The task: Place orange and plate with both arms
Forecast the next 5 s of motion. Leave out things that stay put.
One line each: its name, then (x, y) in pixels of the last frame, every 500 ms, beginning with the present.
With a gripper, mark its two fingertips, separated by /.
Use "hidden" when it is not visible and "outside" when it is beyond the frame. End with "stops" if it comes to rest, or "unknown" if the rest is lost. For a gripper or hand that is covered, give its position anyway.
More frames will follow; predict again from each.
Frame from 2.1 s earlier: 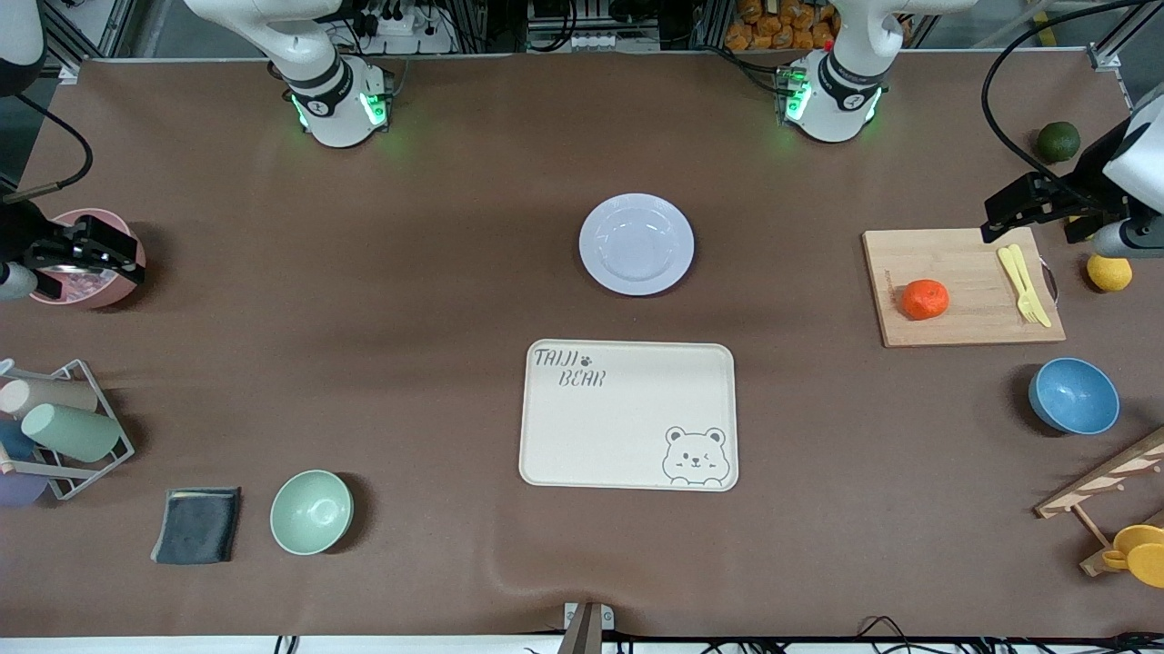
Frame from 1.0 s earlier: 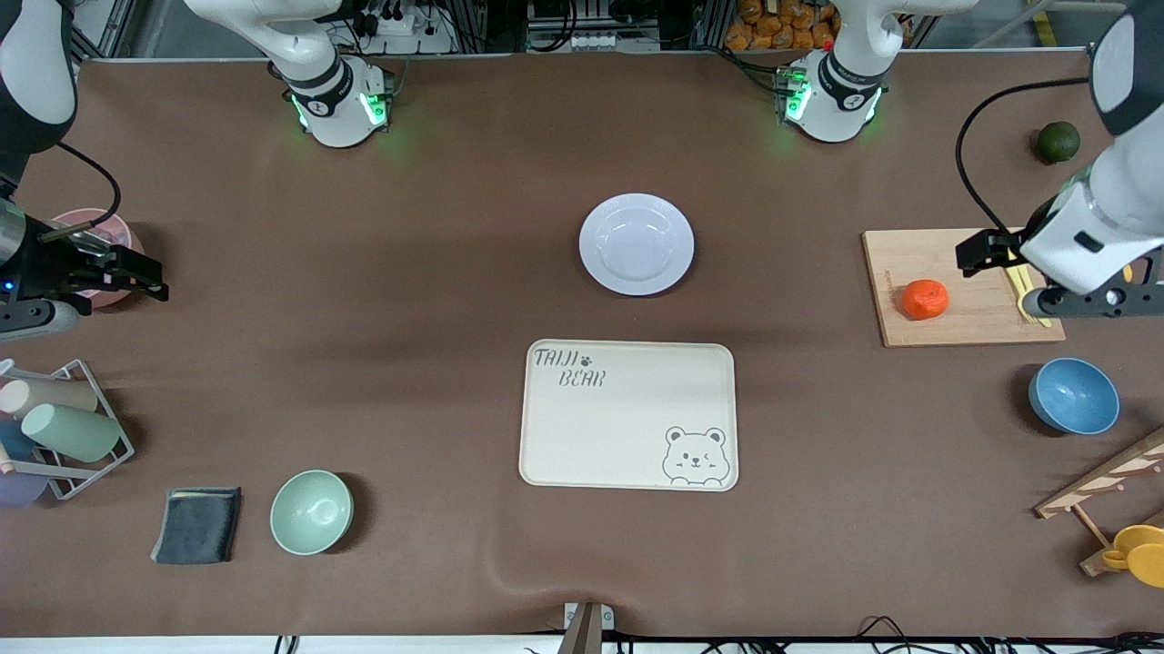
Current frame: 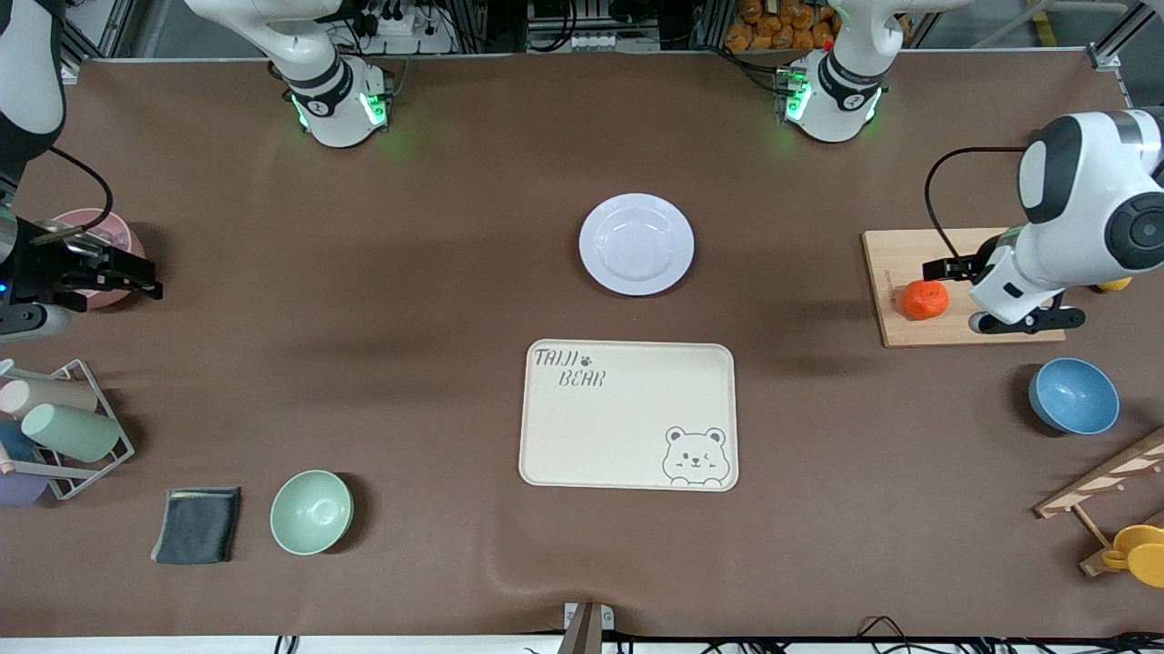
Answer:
orange: (926, 300) (925, 300) (924, 300) (922, 302) (924, 302) (904, 301) (847, 296) (789, 291) hidden hidden hidden
robot's left gripper: (932, 275)/(992, 270) (922, 278)/(975, 272) (915, 285)/(966, 283) (902, 291)/(950, 295) (906, 293)/(954, 298) (913, 299)/(948, 304) (896, 303)/(935, 310) (776, 283)/(815, 285) (657, 253)/(693, 250) (625, 251)/(658, 245) (615, 246)/(653, 239)
robot's right gripper: (87, 304)/(157, 293) (90, 303)/(159, 292) (91, 303)/(160, 292) (98, 304)/(166, 292) (102, 305)/(169, 293) (115, 305)/(179, 293) (144, 306)/(204, 294) (202, 304)/(255, 297) (274, 324)/(317, 320) (353, 334)/(389, 333) (414, 327)/(445, 331)

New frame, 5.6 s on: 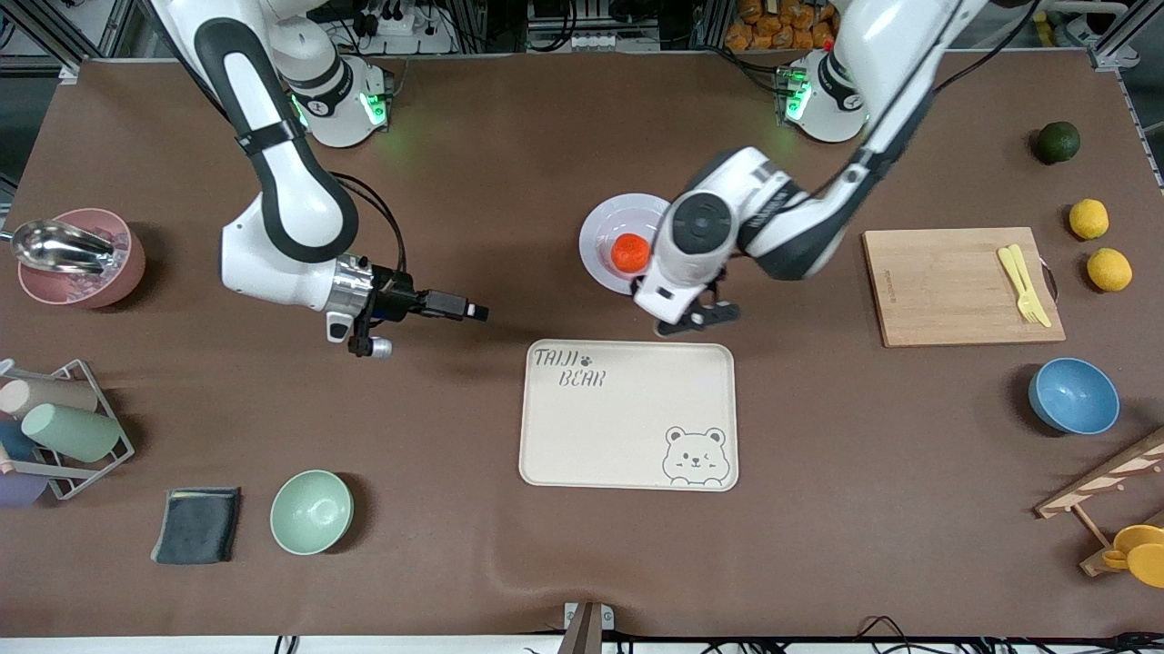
orange: (629, 253) (629, 253) (629, 253) (629, 253) (629, 253) (629, 253) (635, 258) (650, 267) (652, 292) (645, 344) (642, 416)
white round plate: (637, 243) (637, 243) (637, 243) (637, 243) (637, 243) (637, 243) (640, 243) (646, 247) (643, 273) (638, 324) (638, 396)
robot's left gripper: (648, 293)/(697, 281) (738, 334)/(793, 324) (820, 332)/(881, 329) (883, 298)/(951, 296) (936, 242)/(1012, 242) (955, 216)/(1034, 216) (958, 213)/(1037, 214) (959, 222)/(1038, 225) (953, 224)/(1031, 228) stops
robot's right gripper: (465, 315)/(488, 315) (505, 291)/(526, 289) (535, 274)/(555, 271) (562, 261)/(579, 258) (569, 260)/(583, 257) (579, 259)/(589, 256) (588, 254)/(596, 253) (600, 252)/(602, 252) (604, 264)/(604, 264) (585, 325)/(586, 325) (590, 392)/(591, 392)

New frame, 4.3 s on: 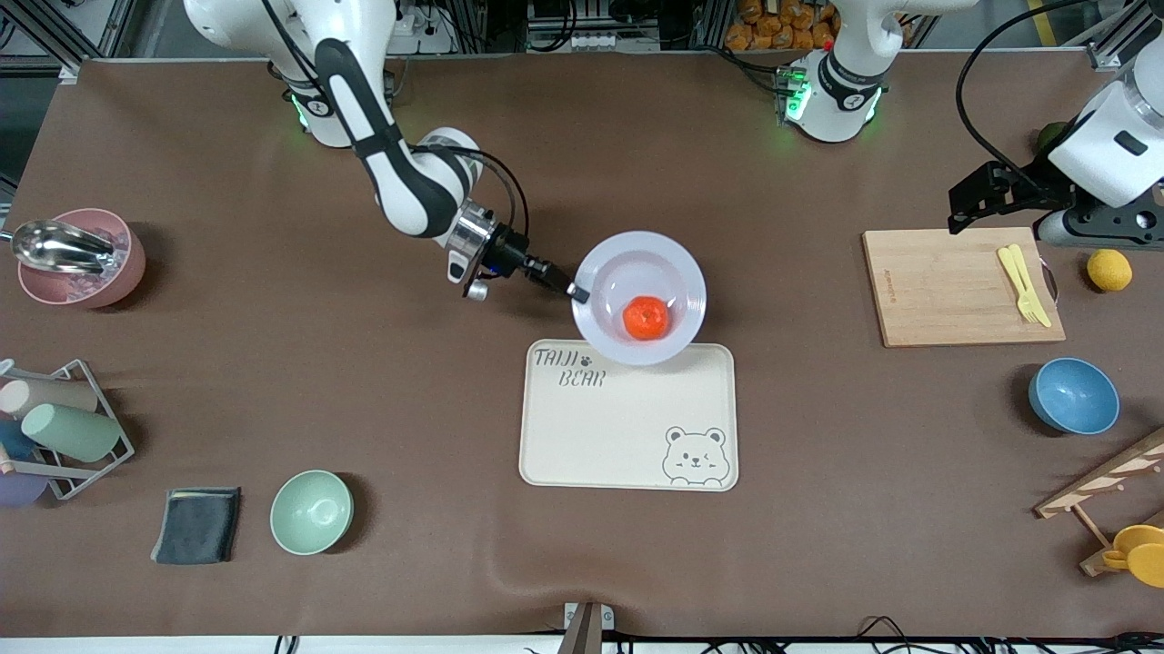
orange: (646, 318) (643, 391) (641, 419) (640, 423) stops
white round plate: (638, 298) (638, 371) (636, 401) (633, 409) (630, 417) stops
robot's right gripper: (589, 300)/(589, 300) (589, 371)/(590, 371) (588, 408)/(588, 408) (580, 409)/(586, 412) (568, 409)/(577, 412) (552, 415)/(562, 421) (523, 418)/(535, 427) (439, 416)/(458, 426) (368, 418)/(392, 425) (288, 412)/(318, 409) (216, 369)/(247, 355)

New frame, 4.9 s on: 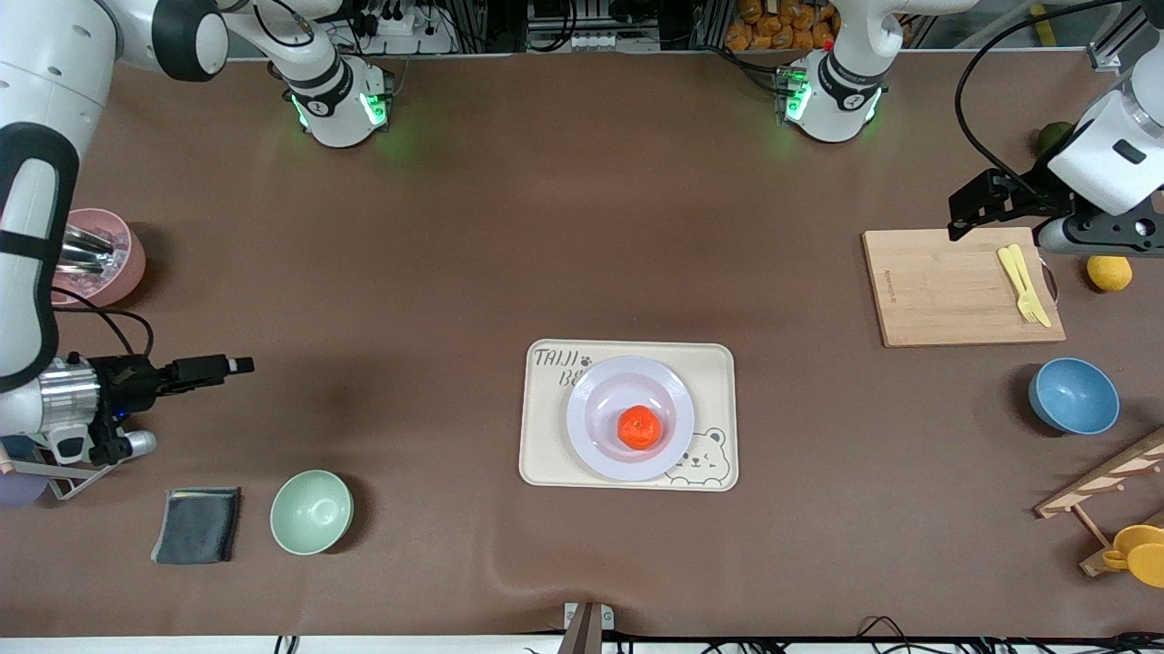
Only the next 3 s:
robot's right gripper: (223, 376)/(251, 364) (185, 344)/(237, 323) (158, 333)/(216, 314) (152, 314)/(210, 299) (144, 301)/(204, 288) (137, 301)/(198, 288) (86, 290)/(153, 278)

